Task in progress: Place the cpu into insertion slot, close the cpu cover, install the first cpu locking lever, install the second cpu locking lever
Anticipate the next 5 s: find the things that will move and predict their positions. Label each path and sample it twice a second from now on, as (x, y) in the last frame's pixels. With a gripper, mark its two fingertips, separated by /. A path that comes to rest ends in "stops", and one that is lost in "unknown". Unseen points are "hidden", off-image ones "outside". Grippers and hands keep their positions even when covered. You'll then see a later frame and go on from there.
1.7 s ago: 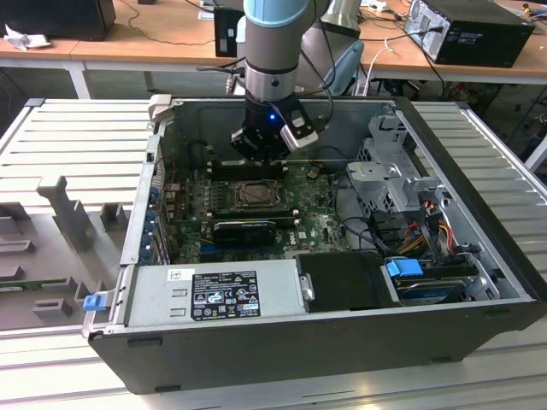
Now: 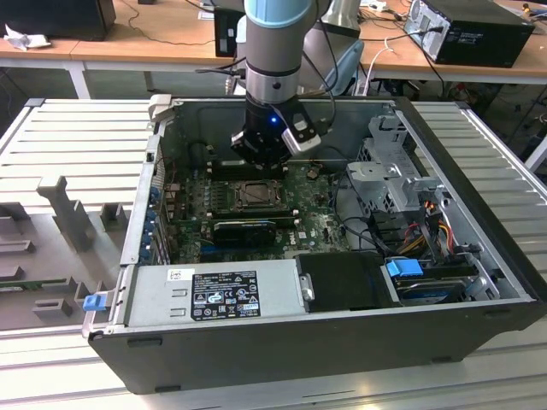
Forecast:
gripper: (265, 179)/(265, 179) (266, 179)/(265, 179) (266, 172)/(266, 172) (266, 166)/(266, 166) (267, 166)/(266, 166) (267, 171)/(267, 171) (268, 175)/(268, 175) (268, 183)/(268, 183) (268, 189)/(267, 189) (266, 197)/(266, 197) (255, 200)/(254, 200)

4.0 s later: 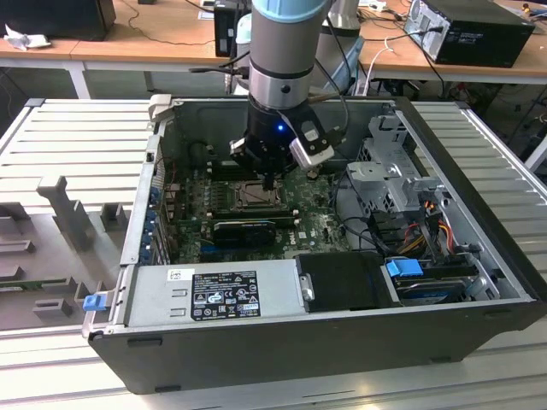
gripper: (268, 189)/(267, 189) (266, 197)/(266, 197) (255, 200)/(254, 200) (253, 200)/(253, 200) (252, 201)/(251, 201) (251, 205)/(251, 205) (249, 205)/(249, 205) (246, 206)/(246, 207) (241, 207)/(241, 207) stops

